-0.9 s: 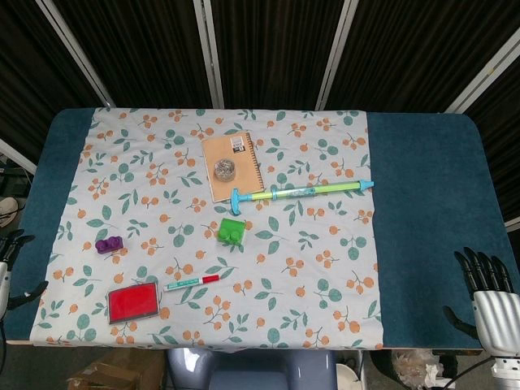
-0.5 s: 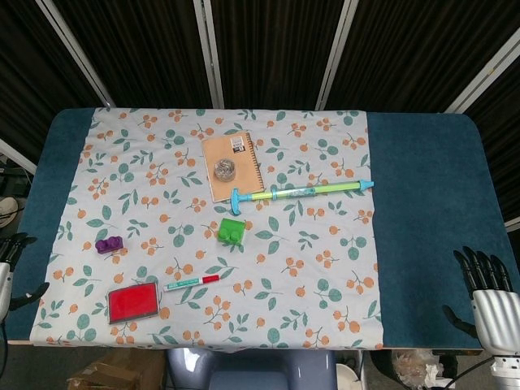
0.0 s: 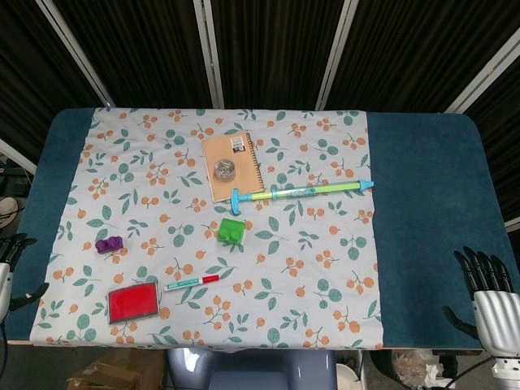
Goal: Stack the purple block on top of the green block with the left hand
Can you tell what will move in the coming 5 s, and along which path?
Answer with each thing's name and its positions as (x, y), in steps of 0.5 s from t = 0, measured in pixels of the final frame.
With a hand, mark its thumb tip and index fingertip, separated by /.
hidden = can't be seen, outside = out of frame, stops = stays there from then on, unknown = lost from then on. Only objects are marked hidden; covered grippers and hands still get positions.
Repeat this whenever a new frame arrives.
left robot hand: (48, 284)/(37, 240) (55, 271)/(47, 234) (76, 254)/(67, 221) (89, 256)/(81, 226) (103, 258)/(97, 228) (111, 256)/(107, 232) (114, 257)/(111, 235) (116, 256)/(113, 236) (117, 257)/(114, 237) (114, 253)/(113, 238) (116, 250)/(116, 238)
right robot hand: (444, 306)/(455, 251) (443, 308)/(454, 252) (443, 307)/(453, 252) (440, 306)/(449, 252) (437, 305)/(444, 251) stops

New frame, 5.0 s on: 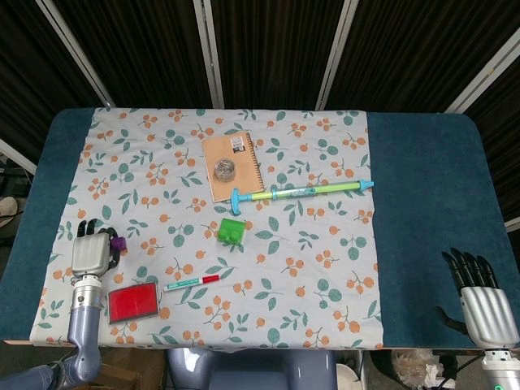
purple block: (113, 245) (125, 228) (170, 224) (199, 226) (214, 226) (227, 232) stops
left robot hand: (116, 250)/(116, 238) (129, 234)/(128, 221) (171, 231)/(174, 217) (200, 233)/(205, 219) (214, 233)/(221, 219) (227, 238)/(235, 223) (230, 239)/(237, 223) (228, 240)/(236, 224) (227, 240)/(235, 224) (224, 242)/(238, 214) (183, 249)/(201, 207)

